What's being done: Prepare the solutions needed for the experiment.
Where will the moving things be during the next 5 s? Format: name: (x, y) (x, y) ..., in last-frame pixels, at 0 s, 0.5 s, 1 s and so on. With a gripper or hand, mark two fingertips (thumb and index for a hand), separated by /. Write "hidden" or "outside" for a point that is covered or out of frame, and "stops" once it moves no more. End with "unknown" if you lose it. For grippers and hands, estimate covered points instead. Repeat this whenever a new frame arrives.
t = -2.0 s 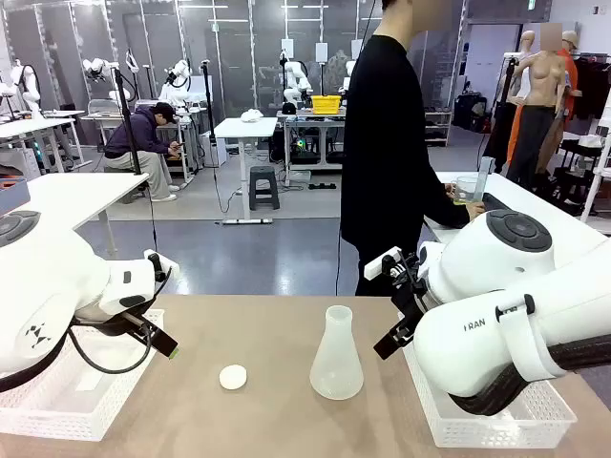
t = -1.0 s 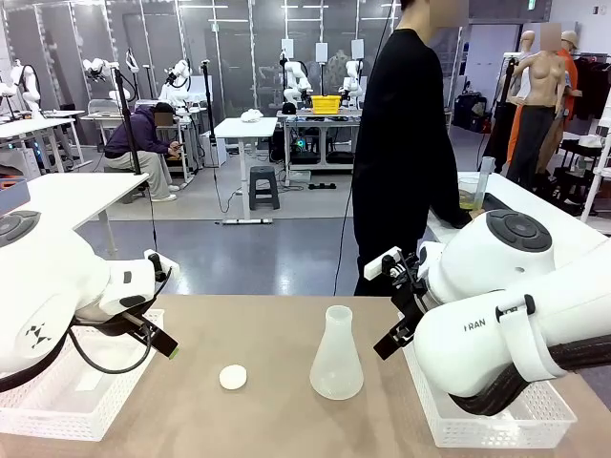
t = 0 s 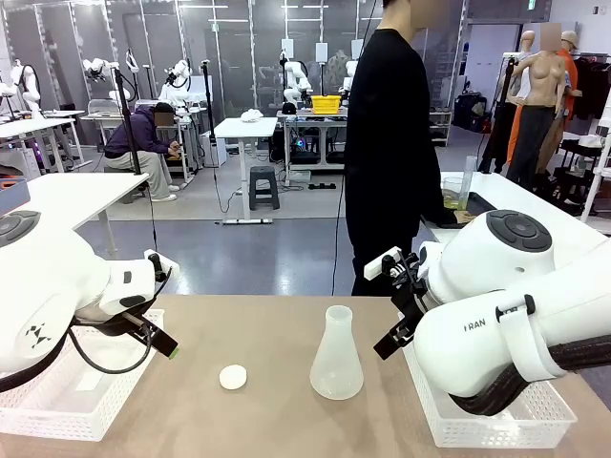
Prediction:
plastic graduated cylinder: (465, 187) (464, 186) (465, 186) (465, 186) (464, 186) (463, 185) (426, 176) (369, 181) (304, 190) (267, 199) (262, 216)
clear plastic beaker: (454, 194) (452, 193) hidden (452, 193) (452, 192) (452, 192) (451, 185) (416, 188) (354, 195) (317, 204) (320, 225)
hand on the left: (464, 211)/(475, 217) outside outside outside outside outside (419, 181)/(424, 195) (373, 187)/(376, 200) (310, 194)/(309, 203) (274, 203)/(271, 210) (271, 220)/(266, 229)
hand on the right: outside outside outside outside outside (441, 177)/(441, 187) (440, 169)/(441, 179) (416, 170)/(421, 176) (360, 175)/(367, 183) (326, 181)/(333, 192) (330, 200)/(338, 211)
robot's left gripper: (173, 353)/(143, 332) (175, 317)/(144, 295) (180, 304)/(148, 281) (188, 305)/(157, 287) (199, 301)/(175, 302) (204, 302)/(180, 302) (198, 285)/(182, 294) (191, 280)/(186, 298) (191, 269)/(190, 293) (182, 256)/(191, 289) (172, 254)/(187, 290)
robot's right gripper: (413, 329)/(381, 352) (420, 289)/(384, 313) (422, 278)/(383, 304) (425, 280)/(385, 302) (405, 293)/(363, 297) (411, 290)/(368, 298) (401, 286)/(364, 274) (396, 288)/(362, 273) (400, 287)/(366, 270) (400, 284)/(373, 256) (399, 288)/(375, 255)

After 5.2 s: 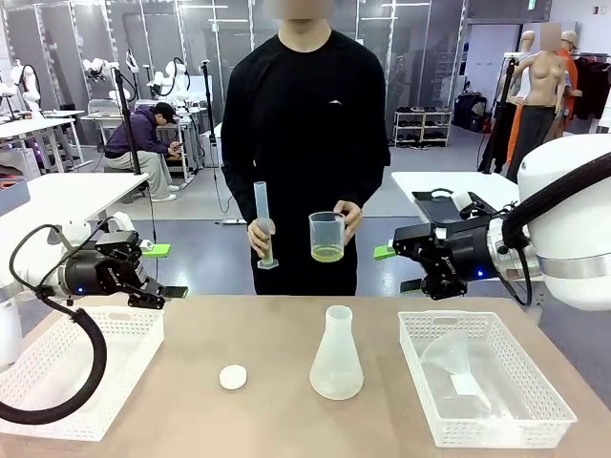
plastic graduated cylinder: (264, 225) (269, 239) (255, 248) (243, 251) (241, 252) (239, 253) (237, 254) (241, 255) stops
clear plastic beaker: (327, 237) (350, 261) (339, 262) (328, 257) (324, 258) (319, 259) (314, 260) (317, 261) stops
hand on the left: (273, 229)/(268, 239) (280, 243)/(273, 255) (265, 253)/(258, 264) (253, 256)/(246, 265) (252, 256)/(245, 266) (250, 257)/(244, 267) (249, 258)/(243, 267) (253, 259)/(247, 268) stops
hand on the right: (337, 210)/(346, 221) (362, 232)/(372, 243) (350, 232)/(361, 242) (338, 225)/(349, 238) (333, 226)/(345, 238) (328, 227)/(340, 239) (323, 228)/(335, 239) (326, 229)/(338, 241) stops
robot's right gripper: (399, 288)/(376, 255) (397, 294)/(371, 269) (453, 309)/(420, 318) (475, 298)/(443, 313) (472, 278)/(464, 311) (446, 253)/(457, 291) (451, 260)/(462, 297) (439, 304)/(456, 333) (442, 323)/(462, 348) (439, 339)/(464, 360) (448, 344)/(473, 359)

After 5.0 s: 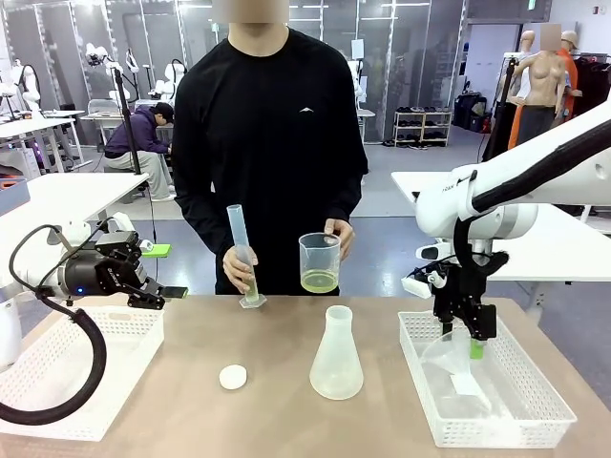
translucent plastic funnel: (453, 362) (453, 362) (453, 362) (455, 347) (464, 289) (473, 236) (454, 227) (405, 214) (358, 203) (330, 203) (327, 207)
robot's right gripper: (448, 344)/(473, 359) (451, 349)/(464, 357) (456, 354)/(458, 356) (457, 350)/(460, 351) (472, 290)/(473, 291) (484, 234)/(485, 237) (483, 237)/(484, 239) (471, 235)/(472, 237) (363, 204)/(364, 207) (342, 205)/(343, 207) (339, 213)/(341, 216)

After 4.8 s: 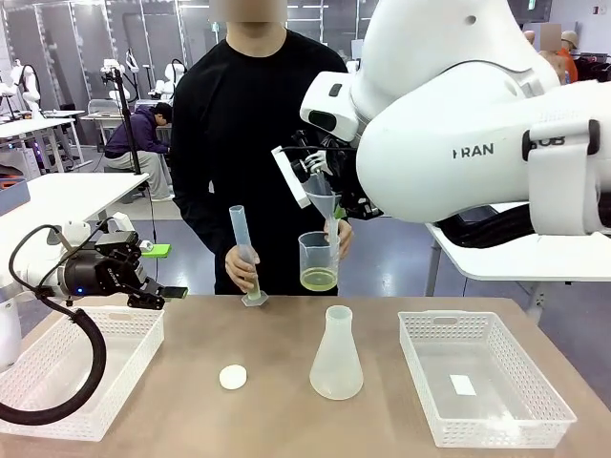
translucent plastic funnel: (327, 206) (327, 209) (327, 222) (326, 249) (331, 265) (336, 274) (337, 280) (335, 289) (333, 297) (334, 304) (336, 307)
robot's right gripper: (337, 210)/(338, 213) (339, 213)/(340, 216) (338, 223)/(340, 226) (335, 252)/(336, 255) (341, 266)/(342, 269) (347, 274)/(348, 277) (348, 283)/(349, 286) (344, 290)/(345, 293) (340, 300)/(342, 306) (338, 295)/(345, 319) (338, 293)/(349, 330)

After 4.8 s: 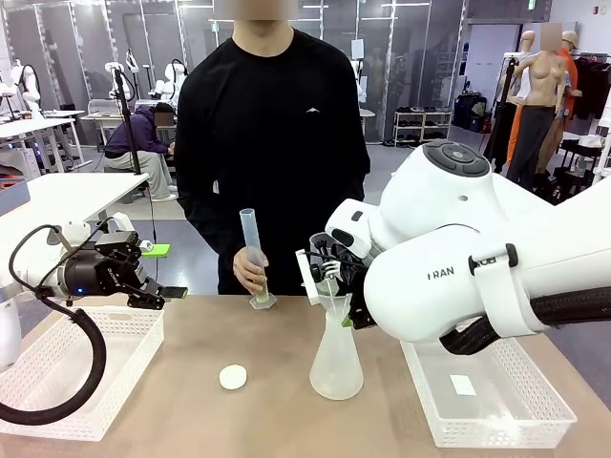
plastic graduated cylinder: (255, 259) (255, 259) (255, 259) (254, 259) (254, 257) (256, 249) (261, 246) (268, 259) stops
clear plastic beaker: (329, 262) (331, 263) (331, 263) (332, 264) (338, 261) (357, 247) (373, 239) (374, 252) stops
hand on the left: (267, 263)/(264, 272) (267, 263)/(264, 272) (267, 263)/(264, 272) (267, 263)/(263, 272) (264, 261)/(261, 271) (260, 248)/(258, 261) (258, 240)/(257, 257) (266, 247)/(266, 270) stops
hand on the right: outside outside outside outside outside outside (379, 203)/(389, 216) (375, 217)/(386, 224) (370, 221)/(381, 226) (367, 222)/(378, 226) (365, 223)/(375, 226)
robot's right gripper: (338, 292)/(348, 326) (338, 293)/(349, 331) (338, 292)/(349, 330) (341, 285)/(353, 323) (368, 247)/(371, 288) (440, 219)/(419, 244) (434, 219)/(414, 246) (446, 233)/(424, 248) (455, 270)/(439, 254) (454, 291)/(447, 260) (446, 296)/(446, 263)

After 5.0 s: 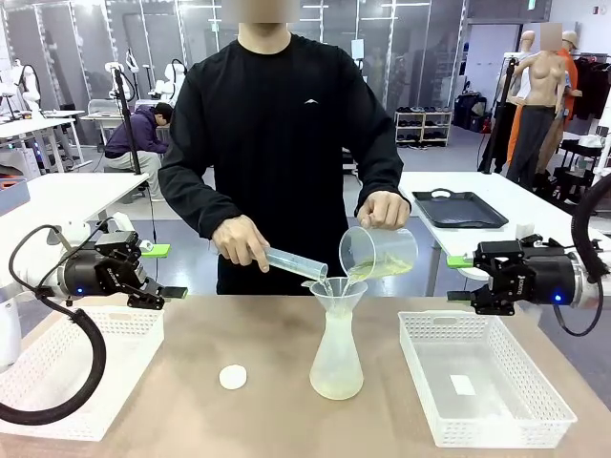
plastic graduated cylinder: (268, 257) (269, 254) (270, 251) (273, 248) (275, 245) (276, 248) (265, 246) (256, 245) (274, 247) (317, 244) (401, 269)
clear plastic beaker: (378, 253) (378, 252) (378, 252) (377, 250) (376, 249) (376, 246) (371, 244) (357, 254) (366, 261) (414, 260) (470, 299)
hand on the left: (268, 246)/(266, 271) (269, 244)/(266, 269) (270, 241)/(266, 267) (274, 237)/(269, 262) (278, 235)/(271, 260) (277, 236)/(271, 262) (266, 241)/(263, 259) (261, 247)/(259, 255) (279, 248)/(279, 254) (319, 239)/(325, 244) (401, 260)/(410, 270)
hand on the right: (365, 223)/(375, 226) (360, 225)/(371, 226) (356, 226)/(366, 226) (349, 227)/(359, 227) (343, 228)/(352, 227) (348, 221)/(358, 221) (366, 210)/(378, 215) (363, 222)/(374, 230) (369, 232)/(380, 239) (411, 229)/(422, 235) (458, 257)/(471, 260)
robot's right gripper: (446, 296)/(446, 263) (444, 303)/(445, 270) (443, 303)/(445, 270) (443, 303)/(445, 270) (443, 303)/(444, 270) (443, 303)/(445, 270) (443, 303)/(445, 270) (443, 303)/(445, 270) (443, 303)/(445, 270) (443, 303)/(445, 270) (442, 303)/(436, 272)

